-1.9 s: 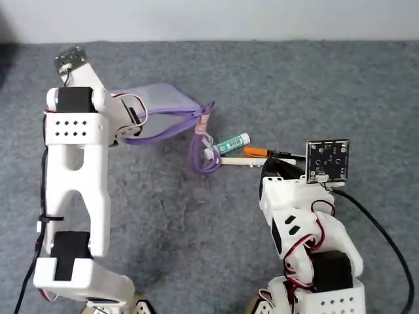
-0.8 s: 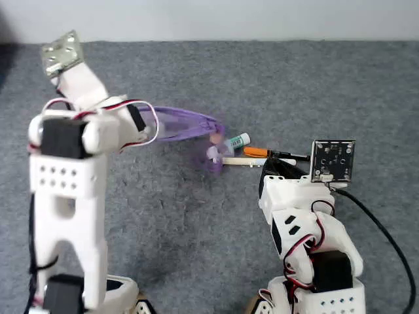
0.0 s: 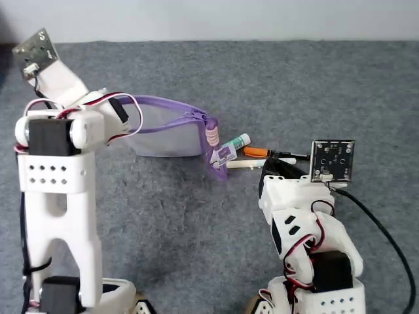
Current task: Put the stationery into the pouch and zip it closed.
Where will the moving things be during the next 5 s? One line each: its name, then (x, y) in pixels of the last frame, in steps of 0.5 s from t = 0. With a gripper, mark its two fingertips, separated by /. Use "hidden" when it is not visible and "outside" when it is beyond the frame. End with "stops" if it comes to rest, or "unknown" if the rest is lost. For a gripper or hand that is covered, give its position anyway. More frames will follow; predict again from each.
orange and black pen: (280, 155) (280, 155) (280, 155) (280, 155) (289, 157) (291, 158) (285, 159) (286, 141) (227, 113) (171, 89) (147, 89)
pastel cream and blue pen: (256, 163) (256, 163) (256, 163) (256, 163) (256, 163) (256, 163) (247, 186) (245, 192) (245, 192) hidden hidden
right gripper: (268, 158)/(273, 157) (273, 147)/(280, 144) (272, 136)/(284, 133) (261, 152)/(276, 142) (262, 158)/(275, 146) (264, 158)/(272, 150) (269, 150)/(275, 144) (277, 124)/(284, 121) (214, 74)/(228, 70) (154, 47)/(170, 41) (129, 53)/(147, 43)

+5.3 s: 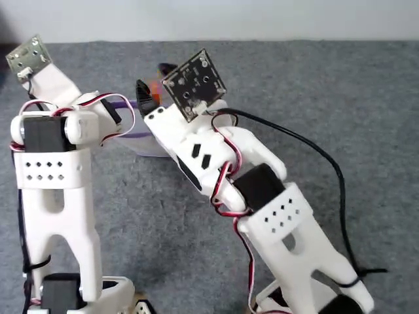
pastel cream and blue pen: hidden hidden (245, 192) (245, 192) (248, 192) (260, 193) (270, 177) (243, 144) (166, 95) hidden hidden
right gripper: (139, 80)/(161, 65) (176, 89)/(188, 82) (240, 137)/(252, 130) (236, 169)/(248, 159) (238, 186)/(248, 178) (253, 184)/(260, 180) (264, 169)/(272, 166) (235, 139)/(248, 135) (153, 95)/(174, 88) (159, 96)/(179, 84) (164, 96)/(184, 81)

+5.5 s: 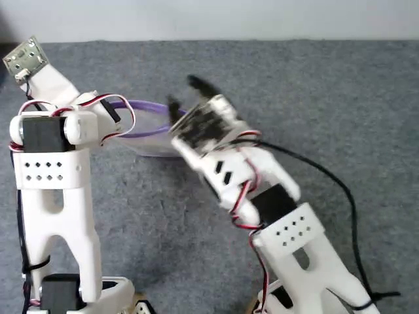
green and white glue stick: hidden (227, 144) (227, 144) (232, 153) (240, 171) (241, 173) (241, 175) (242, 171) (236, 161) (200, 129) (164, 98)
right gripper: (170, 97)/(189, 77) (233, 101)/(253, 93) (238, 118)/(261, 115) (230, 138)/(252, 134) (240, 164)/(260, 160) (252, 166)/(269, 159) (238, 179)/(250, 163) (237, 173)/(249, 161) (228, 162)/(241, 153) (188, 130)/(206, 120) (149, 97)/(172, 88)

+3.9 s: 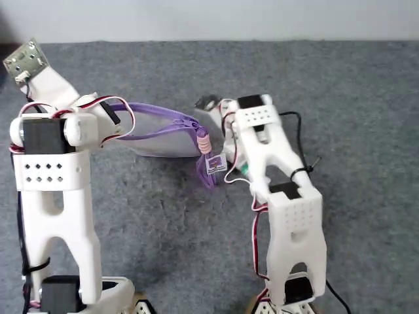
green and white glue stick: (244, 167) (208, 136) (172, 104) (150, 85) hidden (154, 133) stops
right gripper: (236, 169)/(248, 160) (196, 136)/(213, 127) (157, 103)/(179, 94) (133, 92)/(156, 82) (134, 112)/(153, 99) (154, 113)/(174, 99) (195, 117)/(217, 108) (200, 143)/(222, 130) (197, 143)/(218, 131) (193, 141)/(211, 130) (189, 139)/(203, 131)

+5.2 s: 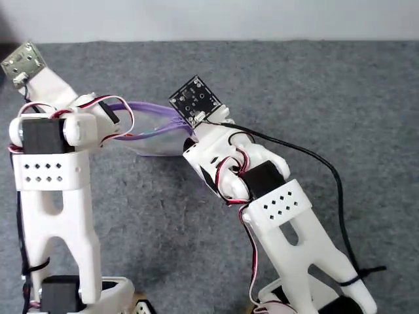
purple mesh zipper pouch: (157, 129) (158, 130) (165, 132) (168, 133) (162, 145) (201, 148) (252, 156) (278, 153) (280, 143) (280, 139) (281, 137)
orange and black pen: (157, 141) (158, 142) (168, 143) (174, 144) (165, 154) (197, 151) (247, 156) hidden hidden hidden hidden
pastel cream and blue pen: hidden hidden hidden hidden (163, 154) (194, 149) (247, 153) (269, 154) (264, 151) hidden hidden
green and white glue stick: (156, 132) (156, 132) (168, 133) (172, 133) (168, 150) (198, 153) hidden hidden hidden hidden hidden
left gripper: (111, 121)/(115, 125) (113, 122)/(119, 126) (113, 122)/(155, 118) (117, 166)/(188, 169) (117, 181)/(177, 171) (138, 154)/(188, 145) (178, 141)/(220, 138) (195, 143)/(232, 149) (203, 153)/(241, 168) (232, 155)/(266, 179) (251, 146)/(274, 170)
right gripper: (188, 139)/(200, 132) (191, 133)/(198, 130) (204, 130)/(210, 125) (209, 132)/(215, 127) (203, 151)/(209, 147) (217, 183)/(223, 178) (240, 187)/(247, 182) (265, 175)/(271, 170) (277, 164)/(284, 159) (277, 155)/(283, 151) (280, 154)/(286, 149)

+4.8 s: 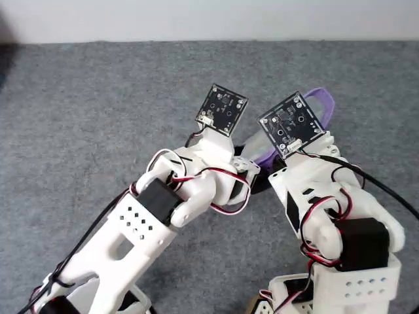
purple mesh zipper pouch: (280, 139) (283, 133) (287, 127) (289, 125) (286, 126) (281, 135) (290, 143) (306, 130) (282, 129) (250, 158) (244, 144)
orange and black pen: hidden hidden hidden hidden hidden (276, 151) (284, 171) (292, 160) hidden (262, 178) hidden
pastel cream and blue pen: hidden hidden hidden hidden hidden (274, 149) (277, 170) (297, 167) hidden hidden hidden
green and white glue stick: hidden hidden hidden hidden hidden hidden (277, 151) (297, 129) hidden (249, 174) hidden
left gripper: (246, 146)/(272, 173) (258, 146)/(276, 164) (271, 147)/(279, 154) (272, 146)/(278, 151) (266, 145)/(272, 150) (244, 142)/(250, 146) (210, 136)/(216, 139) (202, 141)/(214, 146) (197, 141)/(234, 155) (194, 151)/(231, 166) (196, 153)/(233, 168)
right gripper: (277, 155)/(283, 150) (284, 152)/(290, 147) (291, 149)/(297, 145) (298, 146)/(304, 142) (307, 136)/(313, 133) (330, 120)/(337, 117) (365, 109)/(372, 108) (363, 99)/(370, 98) (312, 85)/(321, 81) (297, 110)/(308, 103) (272, 106)/(287, 95)

